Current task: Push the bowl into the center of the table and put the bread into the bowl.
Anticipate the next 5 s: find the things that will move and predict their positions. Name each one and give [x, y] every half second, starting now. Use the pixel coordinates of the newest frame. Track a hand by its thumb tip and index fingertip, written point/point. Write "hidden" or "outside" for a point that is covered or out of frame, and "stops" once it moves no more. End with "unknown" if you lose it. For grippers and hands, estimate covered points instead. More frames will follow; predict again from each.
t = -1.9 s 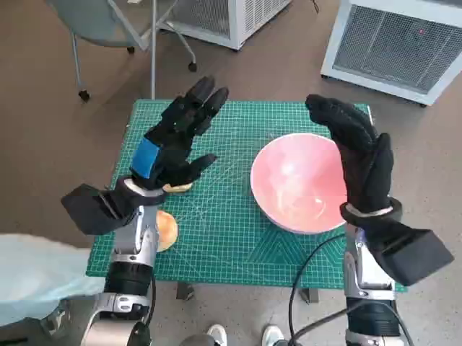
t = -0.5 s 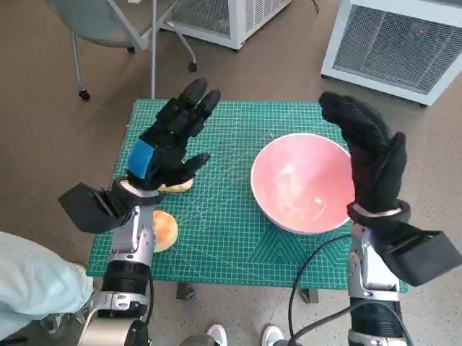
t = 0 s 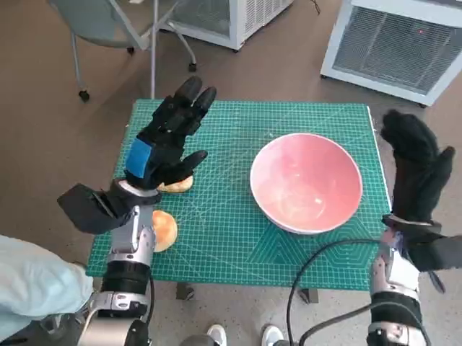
pink bowl: [306, 183] [306, 183] [299, 181] [292, 178] [285, 176] [277, 176] [269, 175] [263, 175] stops
left robot hand: [206, 153]/[214, 89] [209, 154]/[215, 90] [206, 154]/[210, 92] [203, 155]/[205, 93] [200, 156]/[200, 94] [197, 157]/[196, 96] [195, 158]/[193, 97] [193, 159]/[191, 98] [198, 160]/[196, 99] [207, 162]/[210, 100] [214, 164]/[218, 97]
right robot hand: [451, 149]/[390, 114] [441, 154]/[401, 131] [422, 145]/[384, 127] [402, 136]/[367, 123] [383, 128]/[350, 118] [375, 121]/[341, 113] [367, 114]/[333, 107] [367, 105]/[330, 97] [389, 99]/[342, 78] [381, 129]/[317, 96] [381, 135]/[314, 100]

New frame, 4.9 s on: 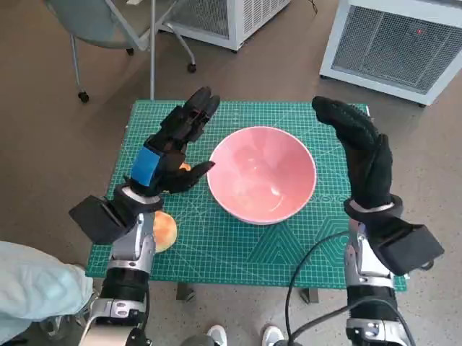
oblong striped bread: [170, 177] [170, 177] [170, 177] [170, 177] [170, 177] [170, 177] [172, 163] [174, 149] [181, 140] [212, 152] [242, 165]
left robot hand: [213, 164]/[217, 97] [216, 164]/[219, 94] [212, 165]/[214, 93] [196, 172]/[202, 110] [180, 178]/[190, 127] [163, 185]/[178, 143] [168, 174]/[185, 136] [173, 164]/[192, 129] [182, 159]/[203, 125] [209, 169]/[234, 137] [236, 180]/[264, 149]
right robot hand: [383, 136]/[315, 100] [373, 133]/[308, 101] [359, 135]/[298, 102] [359, 133]/[297, 101] [358, 131]/[297, 99] [357, 129]/[296, 97] [359, 129]/[297, 97] [361, 129]/[298, 97] [363, 129]/[299, 97] [365, 131]/[300, 98] [366, 132]/[302, 99]

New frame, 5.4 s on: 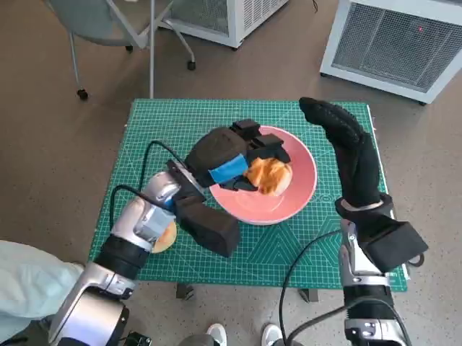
oblong striped bread: [266, 174] [266, 181] [266, 187] [266, 191] stops
round bread bun: [157, 231] [157, 231] [157, 231] [157, 231] [157, 231] [157, 231] [157, 231] [153, 228] [144, 191] [156, 152] [209, 134]
left robot hand: [257, 189]/[289, 159] [231, 190]/[263, 147] [205, 192]/[237, 134] [178, 202]/[211, 137] [150, 227]/[184, 163] [138, 245]/[174, 188] [150, 251]/[189, 210] [157, 248]/[187, 222] [155, 210]/[173, 189] [170, 173]/[186, 149] [219, 156]/[241, 134]
right robot hand: [367, 133]/[302, 100] [367, 135]/[302, 101] [366, 136]/[302, 102] [365, 136]/[300, 103] [361, 135]/[297, 104] [358, 134]/[294, 104] [356, 134]/[292, 105] [356, 133]/[293, 104] [359, 132]/[294, 103] [361, 133]/[296, 104] [369, 135]/[303, 105]

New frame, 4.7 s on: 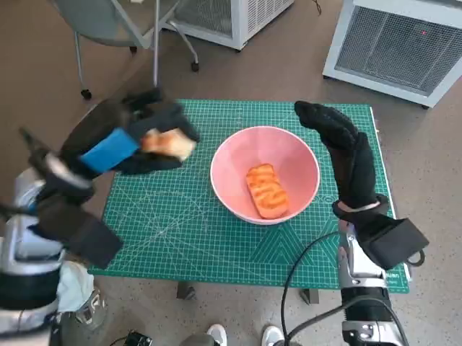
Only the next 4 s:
round bread bun: [167, 142] [238, 129] [261, 160] [248, 174] [240, 183] stops
left robot hand: [181, 164]/[198, 139] [244, 151]/[269, 130] [269, 180]/[291, 166] [262, 185]/[296, 147] [253, 182]/[290, 122] [235, 151]/[244, 61] [220, 144]/[219, 57] [213, 141]/[215, 63] [216, 143]/[219, 66]
right robot hand: [362, 133]/[297, 105] [374, 136]/[307, 105] [388, 138]/[320, 104] [391, 139]/[324, 103] [394, 139]/[327, 102] [396, 138]/[328, 99] [395, 123]/[324, 85] [393, 114]/[320, 76] [389, 108]/[317, 74]

